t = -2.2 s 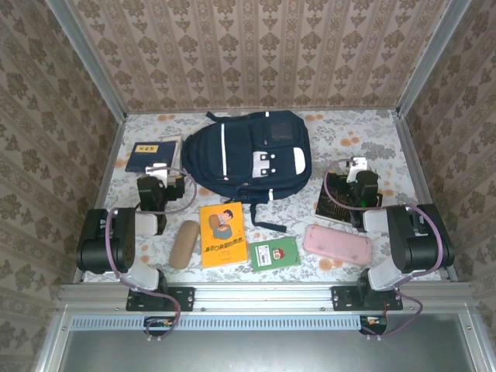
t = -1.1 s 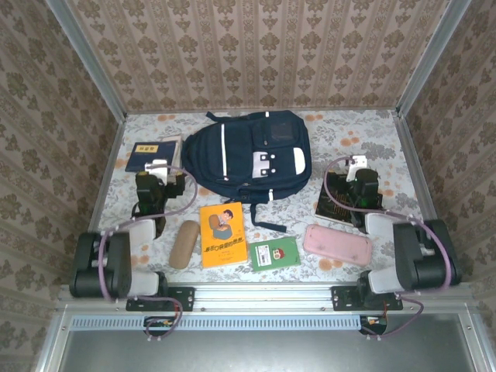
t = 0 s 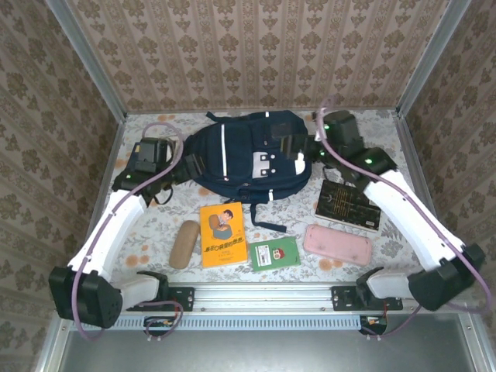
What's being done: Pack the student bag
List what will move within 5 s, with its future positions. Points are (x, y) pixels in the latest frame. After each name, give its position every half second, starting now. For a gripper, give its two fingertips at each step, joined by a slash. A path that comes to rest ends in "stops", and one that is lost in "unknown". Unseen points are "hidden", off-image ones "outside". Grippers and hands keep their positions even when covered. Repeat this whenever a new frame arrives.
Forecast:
navy backpack: (248, 157) (248, 157) (248, 157) (250, 157) (254, 158) (266, 166) (273, 185) (271, 169) (269, 149) stops
robot's left gripper: (171, 175)/(197, 165) (169, 185)/(194, 171) (168, 187)/(190, 171) (174, 191)/(192, 175) (175, 189)/(193, 173) (178, 180)/(198, 166) (171, 178)/(192, 163) (189, 179)/(211, 173) (223, 186)/(240, 191) (244, 186)/(261, 199) (244, 170)/(263, 195)
robot's right gripper: (287, 143)/(316, 144) (242, 151)/(258, 154) (218, 147)/(227, 150) (218, 155)/(218, 155) (236, 141)/(236, 141) (260, 157)/(260, 156) (273, 175)/(273, 174) (256, 160)/(256, 160) (259, 130)/(259, 130) (262, 125)/(262, 125) (263, 121)/(264, 121)

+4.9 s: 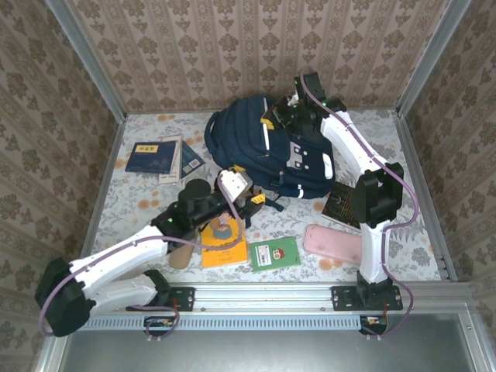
navy backpack: (271, 148) (271, 147) (271, 145) (271, 144) (271, 144) (271, 143) (271, 146) (274, 152) (273, 157) (273, 160) (273, 162)
robot's left gripper: (246, 173)/(263, 194) (248, 176)/(266, 201) (252, 185)/(266, 199) (251, 181)/(262, 192) (258, 183)/(265, 190) (257, 177)/(262, 182) (256, 184)/(256, 185) (246, 184)/(247, 184) (231, 178)/(231, 178) (216, 169)/(217, 169) (218, 170)/(218, 170)
robot's right gripper: (263, 121)/(263, 121) (264, 118)/(265, 118) (265, 113)/(266, 113) (266, 115)/(266, 115) (266, 114)/(266, 114) (266, 112)/(266, 113) (268, 118)/(268, 119) (269, 122)/(269, 123) (264, 133)/(264, 133) (254, 141)/(255, 141) (266, 143)/(280, 142)

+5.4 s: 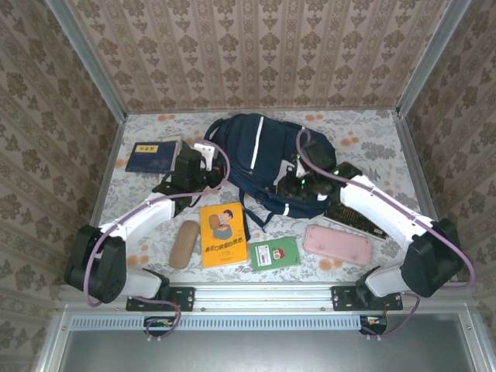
navy backpack: (274, 164) (274, 164) (251, 152) (254, 151) (255, 150) (255, 150) (255, 150) (256, 151) (261, 153) (266, 156) (272, 159)
robot's left gripper: (221, 167)/(222, 167) (225, 170)/(226, 170) (243, 189)/(244, 189) (257, 189)/(257, 189) (260, 187)/(260, 187) (260, 188)/(260, 188) (260, 187)/(260, 187) (259, 189)/(259, 189) (255, 187)/(255, 187) (244, 186)/(245, 186) (237, 190)/(238, 190)
robot's right gripper: (279, 191)/(286, 193) (282, 205)/(288, 206) (307, 168)/(316, 172) (283, 176)/(291, 190) (271, 174)/(274, 185) (274, 177)/(274, 177) (271, 169)/(275, 186) (270, 177)/(271, 178) (279, 176)/(279, 177) (289, 175)/(290, 176) (304, 173)/(305, 174)

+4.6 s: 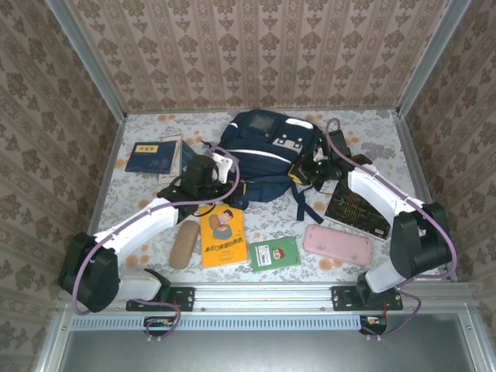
navy backpack: (267, 157) (273, 160) (276, 164) (281, 166) (281, 166) (281, 165) (281, 165) (282, 164) (283, 166) (283, 163) (282, 159)
robot's left gripper: (243, 186)/(243, 186) (236, 190)/(236, 190) (255, 195)/(255, 195) (274, 197)/(274, 197) (276, 198)/(277, 199) (270, 193)/(271, 194) (266, 191)/(266, 191) (249, 183)/(249, 183) (239, 178)/(239, 178) (231, 164)/(235, 163) (209, 159)/(220, 158)
robot's right gripper: (292, 174)/(292, 175) (307, 165)/(313, 172) (303, 167)/(314, 181) (287, 176)/(295, 190) (290, 190)/(290, 191) (293, 184)/(294, 184) (296, 181)/(296, 182) (301, 176)/(301, 176) (306, 174)/(306, 174) (307, 173)/(308, 174) (298, 176)/(298, 176)

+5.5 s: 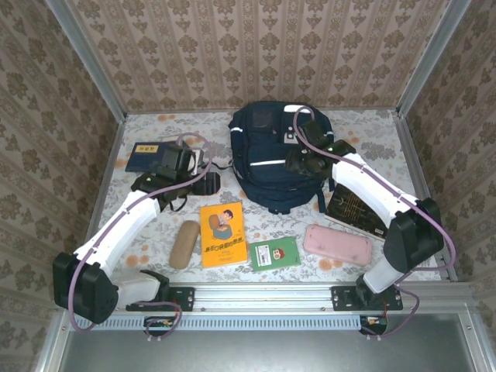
tan glasses case: (184, 244) (188, 246) (191, 248) (193, 243) (191, 212) (222, 186) (232, 180) (243, 174) (291, 167) (326, 170) (330, 176)
robot's left gripper: (193, 181)/(215, 181) (166, 224)/(194, 221) (174, 241)/(200, 235) (186, 239)/(195, 236) (182, 198)/(190, 193) (213, 173)/(217, 167) (224, 166)/(226, 159) (224, 162)/(227, 152) (238, 143)/(257, 146) (274, 150)/(284, 157) (286, 156)/(294, 161)
robot's right gripper: (291, 164)/(305, 167) (296, 175)/(319, 177) (292, 188)/(314, 189) (291, 191)/(313, 193) (281, 183)/(299, 187) (247, 184)/(260, 196) (229, 172)/(231, 186) (229, 171)/(229, 178) (299, 155)/(302, 161) (327, 171)/(332, 178) (326, 175)/(330, 181)

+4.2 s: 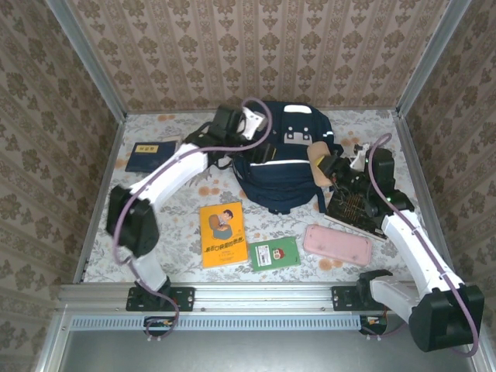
navy backpack: (281, 155) (281, 155) (281, 155) (280, 155) (275, 153) (271, 151) (264, 151) (248, 155) (231, 152) (230, 148) (239, 152)
tan glasses case: (321, 164) (330, 175) (330, 176) (328, 176) (319, 172) (311, 167) (298, 160) (268, 148) (245, 149) hidden hidden
navy book with yellow label: (151, 157) (151, 157) (151, 157) (151, 157) (151, 157) (151, 157) (151, 157) (148, 157) (137, 153) stops
white booklet: (168, 160) (168, 160) (168, 160) (168, 160) (168, 160) (168, 160) (168, 160) (167, 160) hidden hidden (153, 155)
blue book with barcode: (180, 160) (180, 160) (180, 160) (180, 160) (180, 160) (180, 160) (180, 160) hidden hidden hidden (163, 157)
robot's left gripper: (255, 143)/(271, 151) (281, 150)/(290, 155) (283, 159)/(292, 165) (289, 168)/(289, 168) (284, 136)/(284, 136) (270, 94)/(270, 94) (255, 103)/(255, 103) (250, 116)/(250, 116) (226, 110)/(226, 110) (229, 103)/(229, 103) (266, 120)/(270, 121)
robot's right gripper: (316, 163)/(320, 169) (327, 174)/(331, 180) (326, 175)/(330, 182) (325, 177)/(329, 184) (327, 180)/(332, 186) (323, 176)/(327, 181) (295, 159)/(302, 164) (260, 148)/(267, 155) (230, 141)/(246, 155) (268, 144)/(290, 150) (298, 195)/(323, 197)

